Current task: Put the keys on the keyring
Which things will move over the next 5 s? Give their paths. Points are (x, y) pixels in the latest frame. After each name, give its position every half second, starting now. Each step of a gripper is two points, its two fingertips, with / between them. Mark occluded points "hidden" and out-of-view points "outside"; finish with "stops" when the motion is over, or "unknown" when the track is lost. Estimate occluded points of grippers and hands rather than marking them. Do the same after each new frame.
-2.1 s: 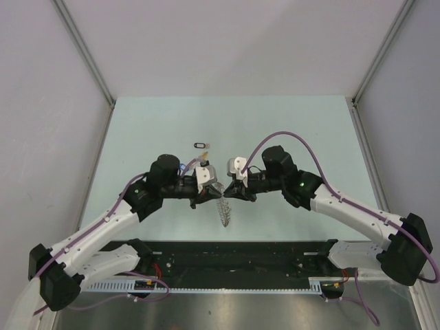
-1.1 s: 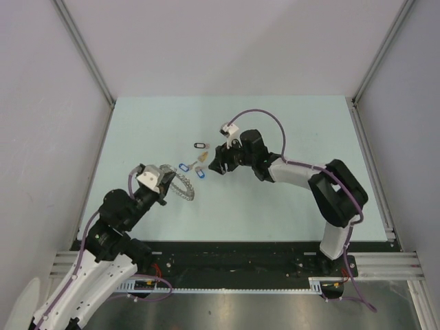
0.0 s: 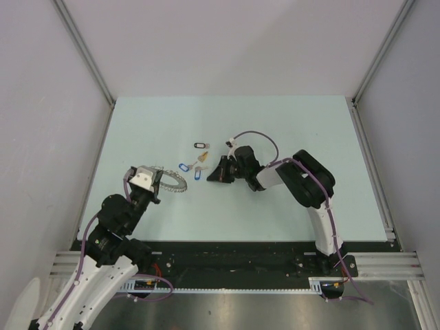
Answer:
key with yellow tag: (202, 157) (202, 157) (202, 157) (202, 157) (225, 160) (239, 171) (238, 189) (237, 207) (230, 211) stops
robot's right gripper: (208, 178)/(208, 178) (210, 170)/(215, 170) (201, 158)/(206, 156) (202, 159)/(203, 159) (223, 157)/(223, 157) (244, 179)/(244, 179) (244, 204)/(244, 204) (235, 207)/(235, 207) (221, 204)/(221, 204) (219, 195)/(225, 187) (222, 203)/(225, 199)

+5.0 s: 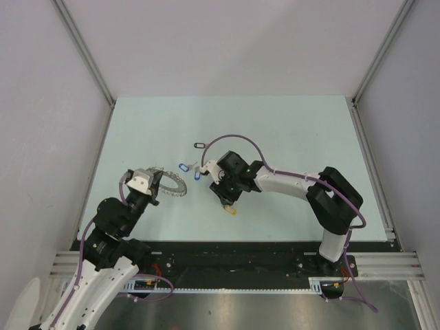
large metal keyring with small loops: (168, 182) (168, 182) (168, 182) (168, 182) (168, 182) (168, 182) (168, 182) (174, 184) (202, 192) (213, 192) (220, 192)
key with yellow tag: (230, 209) (230, 209) (231, 210) (232, 210) (232, 210) (232, 210) (232, 210) (231, 204) (226, 178) (230, 182) (233, 185)
robot's left gripper: (162, 171)/(162, 171) (162, 171)/(162, 171) (162, 171)/(162, 171) (162, 171)/(162, 171) (162, 171)/(162, 171) (162, 171)/(162, 171) (162, 171)/(162, 171) (167, 172)/(167, 172) (199, 182)/(199, 182) (218, 178)/(218, 178) (219, 181)/(219, 181)
robot's right gripper: (223, 203)/(226, 198) (223, 205)/(224, 203) (224, 206)/(224, 205) (224, 207)/(225, 205) (224, 206)/(224, 204) (224, 206)/(225, 204) (225, 207)/(225, 206) (225, 201)/(225, 201) (228, 173)/(228, 173) (236, 177)/(236, 177) (231, 183)/(231, 183)

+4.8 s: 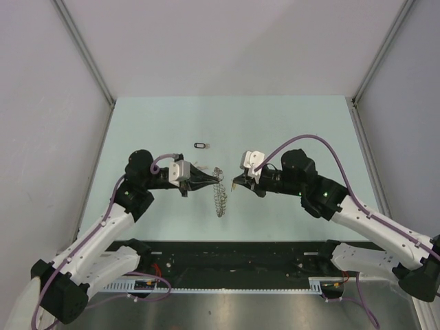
key with yellow tag: (233, 185) (232, 186) (229, 186) (227, 187) (226, 188) stops
robot's right gripper: (233, 180)/(233, 180) (232, 181)/(232, 181) (229, 181)/(229, 181) (226, 183)/(226, 183) stops

